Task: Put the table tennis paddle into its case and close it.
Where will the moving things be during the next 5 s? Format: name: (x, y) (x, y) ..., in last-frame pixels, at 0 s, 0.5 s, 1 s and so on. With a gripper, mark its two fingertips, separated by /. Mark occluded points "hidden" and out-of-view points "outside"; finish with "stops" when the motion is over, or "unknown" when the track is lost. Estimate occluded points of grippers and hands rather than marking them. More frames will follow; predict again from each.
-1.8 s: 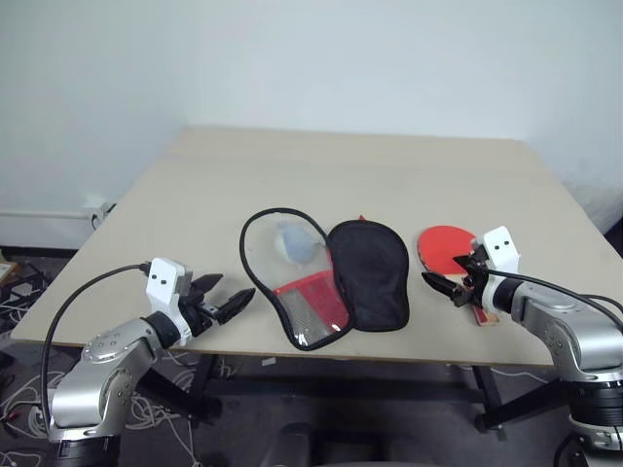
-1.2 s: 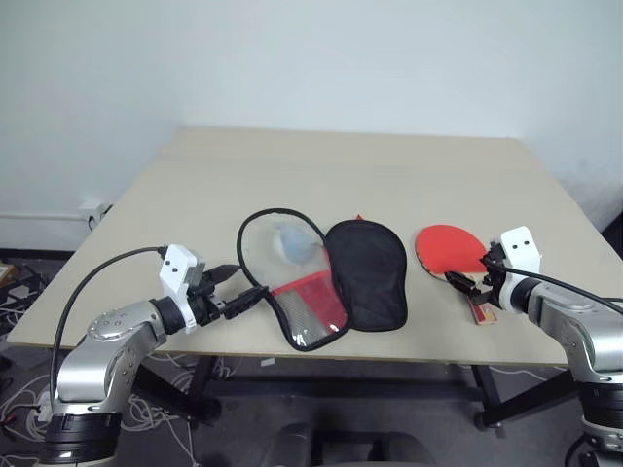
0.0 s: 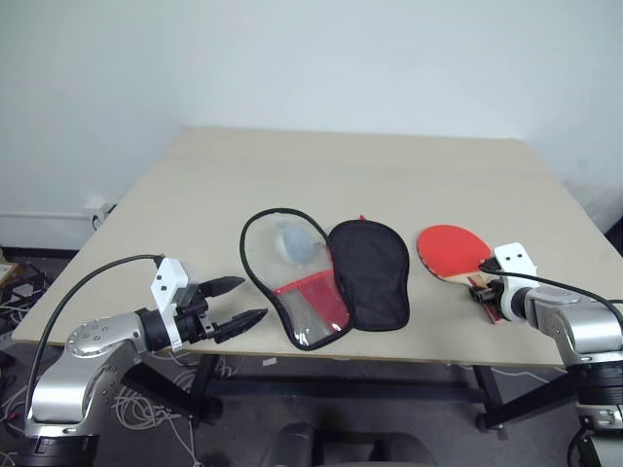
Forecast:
red table tennis paddle: (458, 266) (430, 238) (386, 245) (371, 252) (372, 247) (364, 248) (356, 249) stops
red and black paddle case: (324, 278) (324, 278) (325, 275) (325, 273) (323, 272) (320, 272) (316, 272) (317, 271) (318, 270) (321, 268) (336, 261)
left gripper: (245, 280)/(268, 310) (244, 275)/(267, 305) (243, 278)/(267, 308) (243, 280)/(268, 310) (243, 280)/(268, 310) (243, 281)/(268, 311) (243, 283)/(268, 311) (244, 282)/(268, 310) (244, 280)/(268, 308) (246, 277)/(269, 304) (286, 269)/(302, 287)
right gripper: (484, 285)/(469, 290) (454, 261)/(438, 266) (411, 269)/(396, 274) (393, 272)/(380, 276) (391, 263)/(377, 268) (382, 264)/(369, 269) (374, 266)/(360, 270) (374, 259)/(354, 266) (376, 254)/(349, 264) (393, 239)/(362, 252) (409, 230)/(377, 242)

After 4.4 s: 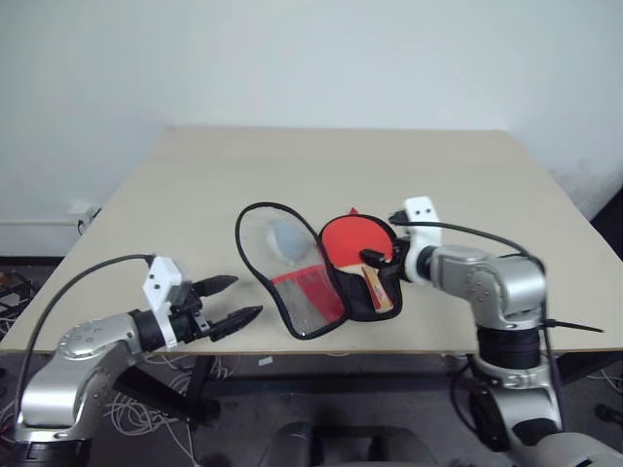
red table tennis paddle: (357, 254) (357, 254) (357, 254) (357, 254) (362, 254) (367, 254) (372, 254) (377, 255) (383, 257) stops
red and black paddle case: (318, 270) (333, 263) (348, 256) (361, 252) (365, 256) (368, 261) (372, 264) (377, 265) (384, 267) stops
blue and white plush zipper charm: (286, 240) (288, 240) (290, 240) (291, 240) (294, 240) (296, 240) (300, 239) (305, 238) (312, 238) stops
left gripper: (238, 278)/(263, 307) (278, 271)/(296, 291) (317, 264)/(329, 274) (373, 256)/(379, 260) (363, 271)/(369, 272) (354, 286)/(359, 284) (350, 293)/(356, 289) (354, 289)/(362, 282) (356, 292)/(373, 277) (362, 293)/(381, 277) (366, 294)/(388, 278)
right gripper: (390, 240)/(359, 254) (406, 232)/(374, 244) (422, 224)/(389, 234) (435, 206)/(401, 216) (432, 213)/(405, 232) (430, 219)/(409, 248) (425, 223)/(408, 258) (418, 225)/(400, 260) (413, 232)/(394, 267) (409, 233)/(390, 267) (407, 232)/(388, 266)

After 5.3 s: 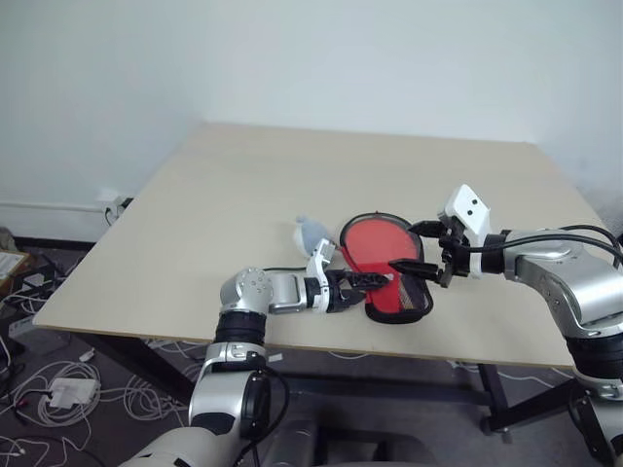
red table tennis paddle: (383, 257) (383, 257) (381, 258) (370, 274) (369, 309) stops
red and black paddle case: (386, 267) (384, 267) (384, 268) (373, 286) (371, 324) stops
blue and white plush zipper charm: (312, 238) (311, 238) (310, 239) (303, 242) (314, 255) stops
left gripper: (366, 295)/(389, 279) (369, 294)/(379, 288) (368, 297)/(373, 293) (355, 320)/(361, 317) (349, 362)/(353, 361) (352, 359)/(357, 357) (328, 316)/(336, 315) (268, 242)/(295, 261) (276, 245)/(303, 262) (288, 245)/(315, 260) (298, 248)/(318, 259)
right gripper: (407, 229)/(387, 263) (407, 229)/(387, 263) (407, 227)/(387, 261) (406, 225)/(386, 258) (404, 226)/(385, 259) (401, 230)/(382, 262) (399, 230)/(380, 263) (369, 242)/(354, 265) (358, 256)/(349, 269) (349, 271)/(343, 277) (346, 277)/(341, 281)

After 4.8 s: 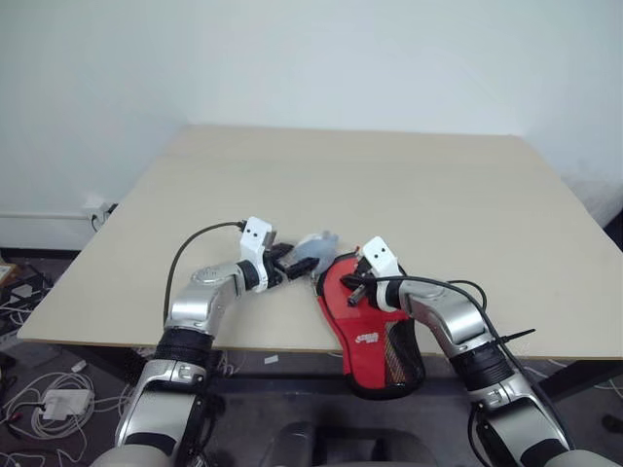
red table tennis paddle: (369, 310) (369, 310) (362, 305) (355, 300) stops
red and black paddle case: (371, 325) (371, 325) (363, 319) (355, 312) stops
blue and white plush zipper charm: (314, 253) (317, 253) (317, 241) (322, 232) (330, 238) (327, 239) (306, 242) (309, 238) (318, 232) (324, 226) (331, 221)
left gripper: (294, 246)/(319, 260) (304, 251)/(316, 257) (308, 241)/(314, 243) (312, 231)/(319, 233) (320, 235)/(326, 239) (315, 236)/(322, 240) (297, 241)/(303, 244) (302, 237)/(307, 240) (312, 231)/(317, 233) (318, 225)/(323, 228) (326, 221)/(330, 224)

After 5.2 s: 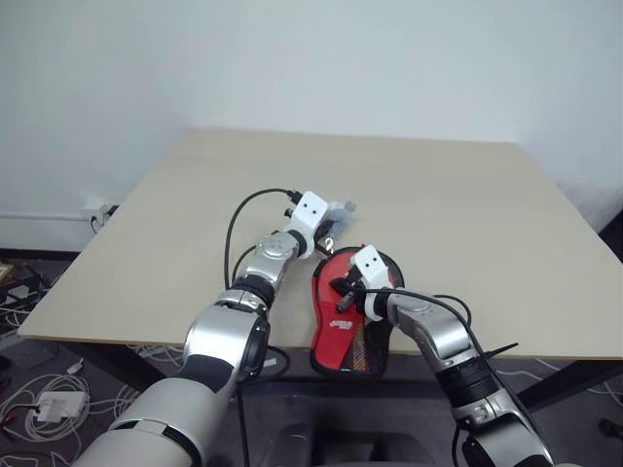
blue and white plush zipper charm: (334, 221) (345, 226) (359, 237) (360, 248) (349, 252) (352, 252) (350, 252) (350, 252) (350, 253) (349, 252) (349, 245)
left gripper: (329, 220)/(334, 223) (340, 226)/(345, 229) (353, 233)/(356, 243) (357, 232)/(359, 256) (328, 193)/(337, 236) (285, 235)/(303, 270) (317, 260)/(332, 281) (339, 273)/(347, 283) (354, 281)/(360, 284) stops
right gripper: (334, 280)/(329, 283) (333, 283)/(329, 285) (333, 284)/(328, 287) (332, 285)/(327, 288) (328, 286)/(323, 290) (359, 289)/(346, 307) (381, 240)/(359, 268) (374, 233)/(352, 258) (364, 234)/(343, 256) (359, 236)/(341, 255) (356, 237)/(349, 244)

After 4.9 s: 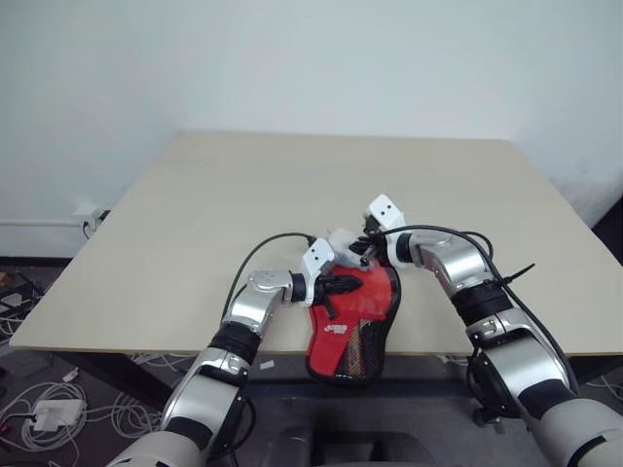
red table tennis paddle: (354, 303) (354, 303) (354, 303) (355, 303) (358, 303) (361, 303) (362, 303) (360, 311) (360, 315) stops
red and black paddle case: (353, 317) (353, 317) (353, 317) (354, 317) (357, 316) (360, 316) (361, 317) (357, 325) (355, 329) stops
blue and white plush zipper charm: (349, 248) (349, 232) (374, 231) (403, 238) (431, 261) (439, 293) (442, 342) (438, 364) (431, 367) (421, 376) (416, 385)
left gripper: (357, 279)/(363, 283) (357, 281)/(363, 284) (358, 282)/(364, 285) (358, 282)/(364, 285) (360, 284)/(366, 287) (362, 285)/(368, 288) (364, 286)/(370, 289) (363, 287)/(369, 290) (365, 292)/(371, 295) (368, 297)/(374, 300) (370, 298)/(376, 302)
right gripper: (356, 240)/(349, 247) (356, 226)/(351, 231) (380, 222)/(376, 227) (409, 228)/(405, 233) (442, 254)/(437, 259) (450, 282)/(445, 292) (458, 333)/(456, 349) (452, 352)/(453, 367) (445, 352)/(446, 367) (436, 364)/(438, 381) (430, 377)/(432, 395)

